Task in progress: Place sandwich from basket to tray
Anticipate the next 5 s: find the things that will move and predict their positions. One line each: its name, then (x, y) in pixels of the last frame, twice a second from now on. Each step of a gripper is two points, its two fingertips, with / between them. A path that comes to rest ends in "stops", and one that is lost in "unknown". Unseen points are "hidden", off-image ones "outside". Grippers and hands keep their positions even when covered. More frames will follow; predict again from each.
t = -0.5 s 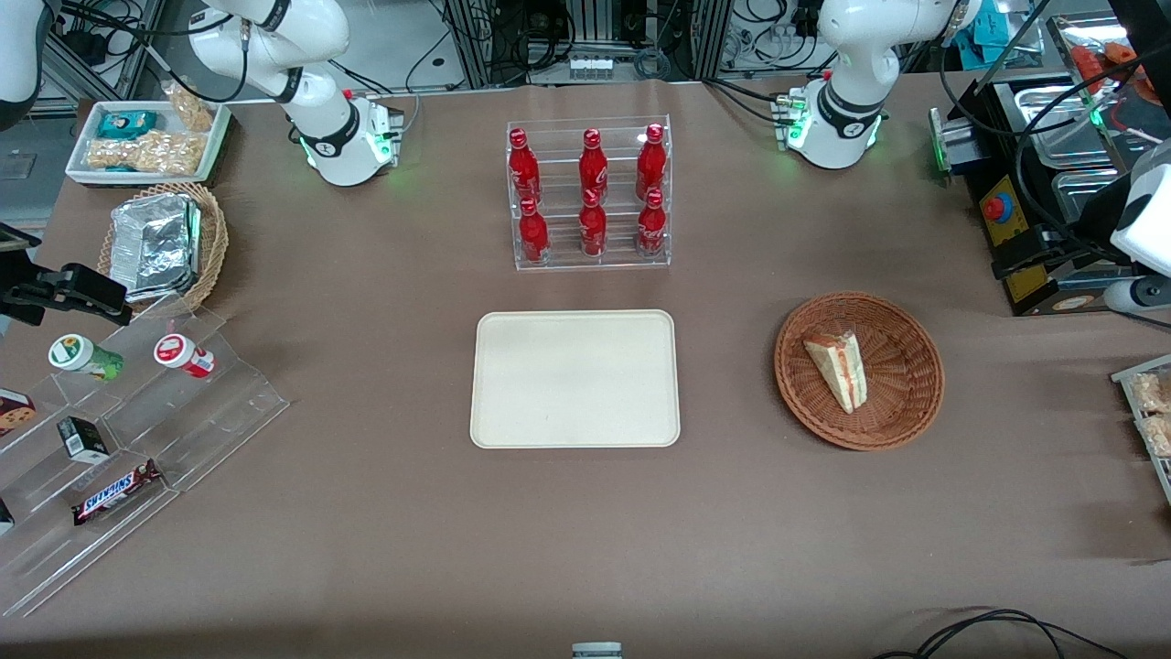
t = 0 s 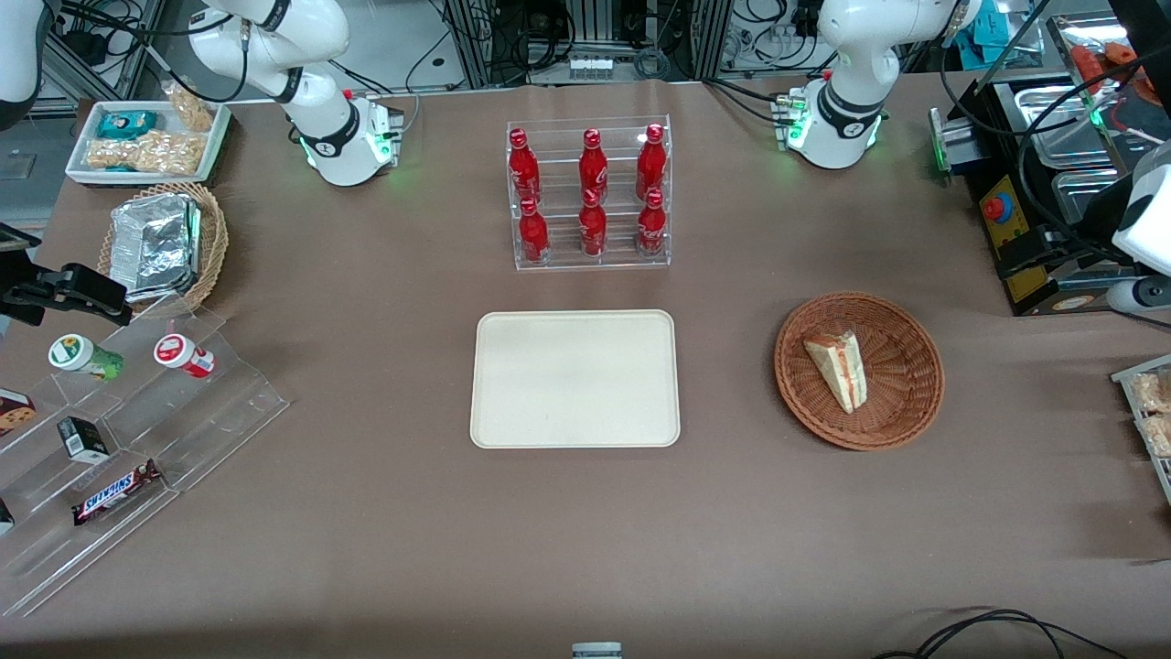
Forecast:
triangular sandwich: (838, 370) (838, 370) (838, 370) (838, 370) (838, 370) (838, 370) (841, 368) (839, 361) (707, 350) (659, 362) (612, 373)
gripper: (1003, 272)/(1076, 261) (994, 283)/(1065, 272) (945, 344)/(1000, 323) (879, 374)/(922, 351) (839, 380)/(877, 355) (818, 376)/(856, 353) (825, 367)/(842, 356) (837, 353)/(849, 347) (685, 324)/(693, 323) (604, 360)/(611, 358) (568, 373)/(582, 370)

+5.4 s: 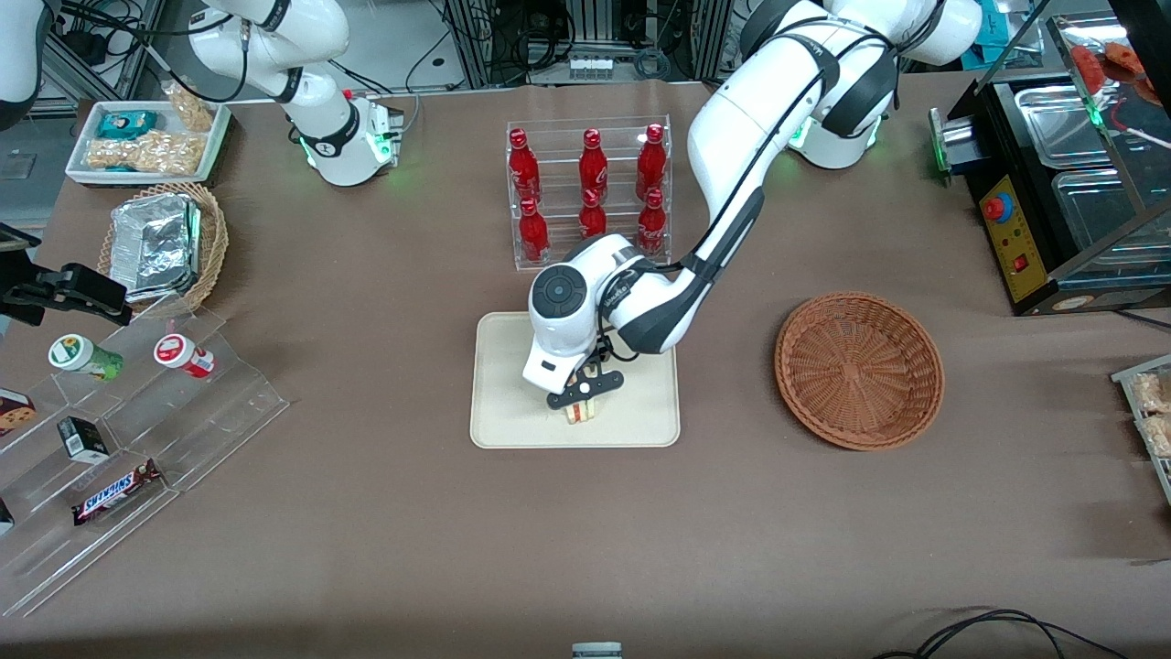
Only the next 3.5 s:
gripper: (560, 379)/(590, 369) (576, 393)/(624, 371) (790, 330)/(853, 309) (961, 253)/(1030, 233) (961, 258)/(1031, 242) (956, 255)/(1032, 250) (966, 196)/(1045, 188) (975, 230)/(1054, 223)

